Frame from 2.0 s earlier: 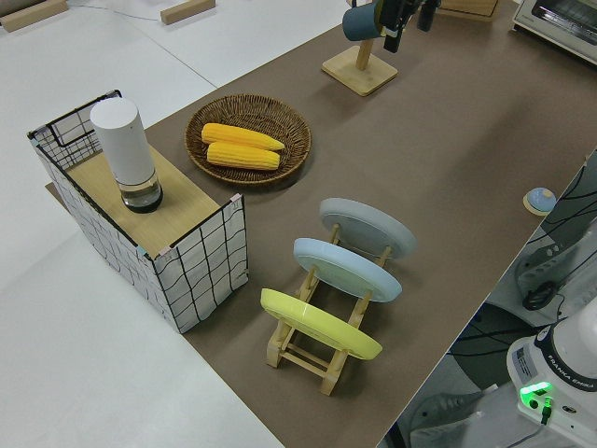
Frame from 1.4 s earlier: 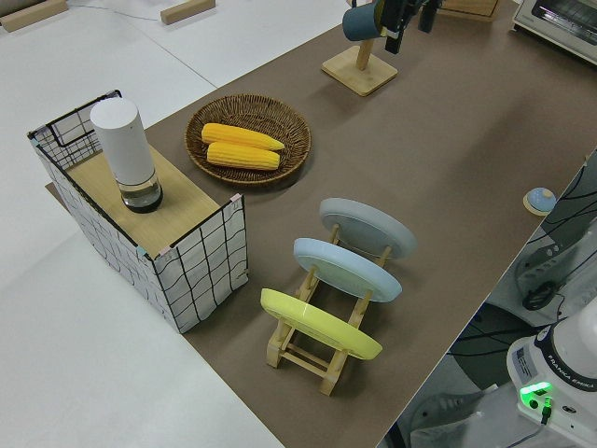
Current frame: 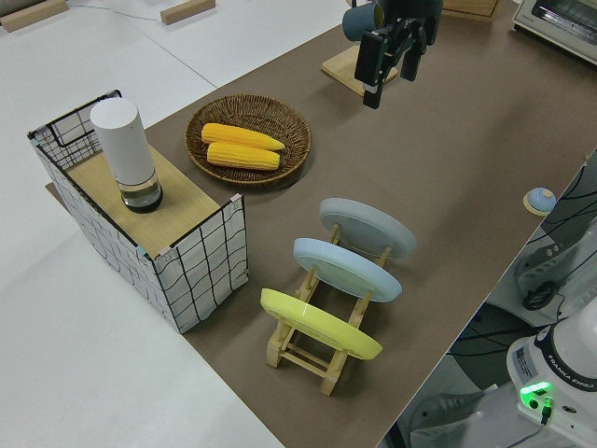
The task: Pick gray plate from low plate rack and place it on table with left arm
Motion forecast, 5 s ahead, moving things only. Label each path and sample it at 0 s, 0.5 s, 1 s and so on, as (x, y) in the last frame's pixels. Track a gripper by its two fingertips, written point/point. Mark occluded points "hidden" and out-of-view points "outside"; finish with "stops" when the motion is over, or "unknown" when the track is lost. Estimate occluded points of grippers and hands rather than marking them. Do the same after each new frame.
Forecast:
gray plate: (368, 228) (368, 228) (368, 228) (368, 227) (368, 227) (369, 226) (370, 223) (373, 214) (384, 185) (394, 143) (404, 93)
black robot gripper: (371, 107)/(408, 79) (357, 155)/(392, 124) (346, 198)/(378, 166) (352, 210)/(376, 185) (359, 223)/(374, 204) (364, 232)/(373, 219) (366, 227)/(373, 216) (370, 216)/(376, 207) (384, 183)/(389, 174) (397, 138)/(401, 129) (409, 86)/(414, 77)

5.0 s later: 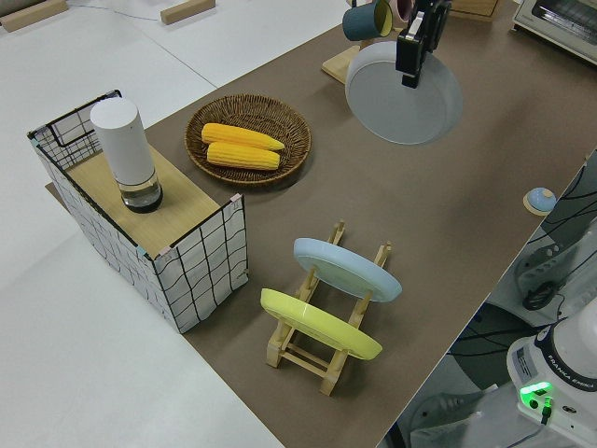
gray plate: (404, 93) (422, 88) (438, 110) (448, 133) (449, 147) (444, 151) (439, 156) (431, 165) (423, 176) (418, 184) (418, 184)
black robot gripper: (409, 86)/(414, 77) (424, 82)/(428, 74) (436, 105)/(440, 97) (443, 128)/(447, 121) (443, 144)/(447, 136) (438, 150)/(442, 143) (433, 157)/(437, 150) (415, 150)/(426, 138) (393, 138)/(413, 118) (378, 118)/(405, 93) (379, 84)/(407, 59)

